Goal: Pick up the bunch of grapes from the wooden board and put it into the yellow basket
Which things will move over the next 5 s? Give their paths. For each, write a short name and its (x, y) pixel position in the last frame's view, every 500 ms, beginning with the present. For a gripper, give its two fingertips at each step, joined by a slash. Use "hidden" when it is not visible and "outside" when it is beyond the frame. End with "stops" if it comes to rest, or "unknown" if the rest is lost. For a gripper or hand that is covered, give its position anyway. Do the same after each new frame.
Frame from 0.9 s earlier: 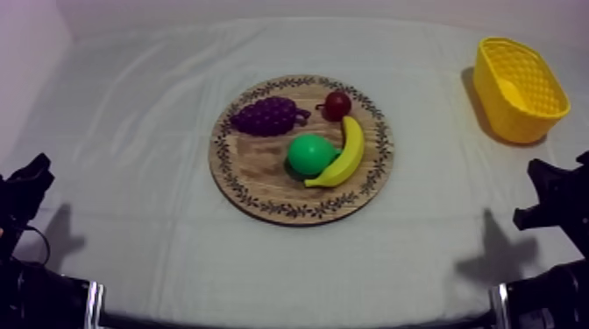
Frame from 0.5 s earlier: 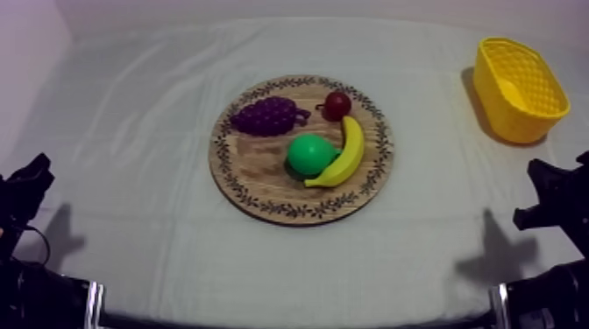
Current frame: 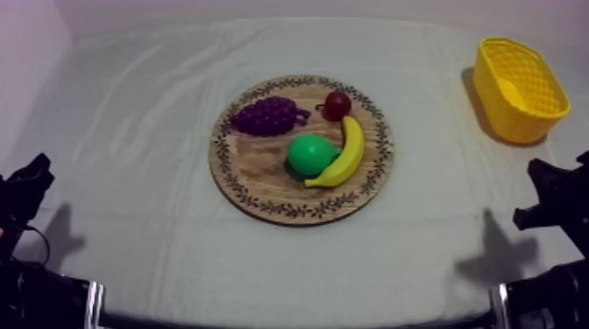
robot's right gripper: (543, 172)/(543, 171) (543, 172)/(544, 172) (554, 131)/(554, 131) (558, 22)/(558, 22) outside outside (342, 27)/(350, 14) (308, 71)/(332, 27) (284, 114)/(304, 71) (274, 133)/(294, 93) (278, 127)/(293, 96)

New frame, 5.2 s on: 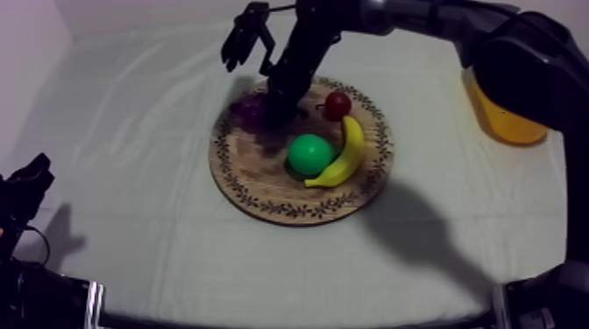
purple bunch of grapes: (266, 111) (313, 69) (417, 22) (482, 16) (514, 46) (515, 95) stops
robot's right gripper: (284, 120)/(299, 91) (335, 87)/(354, 57) (427, 25)/(455, 6) (502, 21)/(533, 18) (509, 53)/(544, 52) (517, 46)/(559, 46) (560, 48)/(587, 48) (573, 91)/(579, 89) (544, 170)/(545, 170) stops

